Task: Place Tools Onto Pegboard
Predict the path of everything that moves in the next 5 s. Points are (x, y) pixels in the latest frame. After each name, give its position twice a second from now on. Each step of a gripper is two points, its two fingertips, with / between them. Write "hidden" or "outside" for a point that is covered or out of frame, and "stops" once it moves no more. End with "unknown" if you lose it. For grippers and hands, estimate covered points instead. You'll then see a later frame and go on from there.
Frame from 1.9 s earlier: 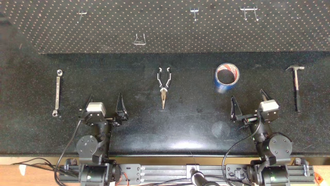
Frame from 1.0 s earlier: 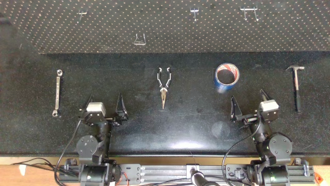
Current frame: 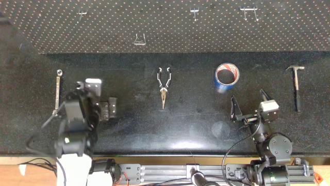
silver ring wrench: (58, 93) (58, 93) (58, 93) (58, 93) (57, 89) (59, 73) (79, 52) (82, 44) (83, 45) (86, 42) (89, 36)
robot's left gripper: (82, 97)/(110, 98) (43, 117)/(68, 107) (42, 98)/(65, 94) (50, 91)/(70, 89) (60, 89)/(60, 89) (55, 78)/(55, 78) (83, 44)/(84, 44) (82, 40)/(82, 40) (82, 45)/(83, 45) (72, 53)/(99, 50) (107, 71)/(133, 69)

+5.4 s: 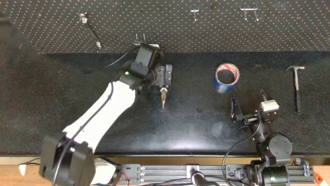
black and white needle-nose pliers: (164, 86) (164, 86) (164, 86) (162, 85) (150, 66) (129, 19) (135, 21) hidden (135, 35) stops
robot's left gripper: (144, 74)/(168, 74) (153, 82)/(176, 81) (151, 79)/(174, 78) (158, 78)/(170, 78) (137, 67)/(151, 65) (122, 7)/(138, 6) (127, 8)/(142, 8) (127, 22)/(154, 24) (82, 79)/(110, 76) (87, 97)/(114, 93) (78, 99)/(105, 92)

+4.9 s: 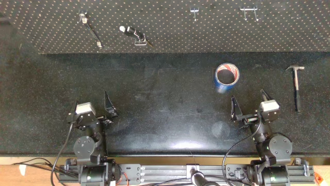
blue tape roll: (226, 77) (226, 77) (226, 77) hidden hidden hidden hidden (207, 27) (193, 19) stops
robot's right gripper: (233, 94)/(259, 89) (233, 94)/(259, 89) (233, 94)/(259, 89) (219, 76)/(243, 72) (201, 77)/(224, 76) (209, 80)/(222, 78) (224, 59)/(225, 59) (195, 32)/(196, 31) (179, 25)/(181, 24) (227, 58)/(257, 53) (277, 100)/(305, 104)

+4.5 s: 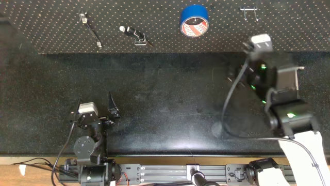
claw hammer with black grip: (296, 86) (296, 86) (296, 86) (297, 85) (298, 82) (291, 72) (273, 52) (255, 31) (247, 23) stops
robot's right gripper: (227, 58)/(257, 53) (277, 100)/(305, 104) (278, 98)/(304, 99) (283, 103)/(308, 104) (293, 104)/(296, 104) (306, 74)/(307, 74) (251, 48)/(252, 48) (242, 58)/(270, 57) (238, 88)/(265, 84) (238, 92)/(266, 89) (238, 92)/(266, 89)

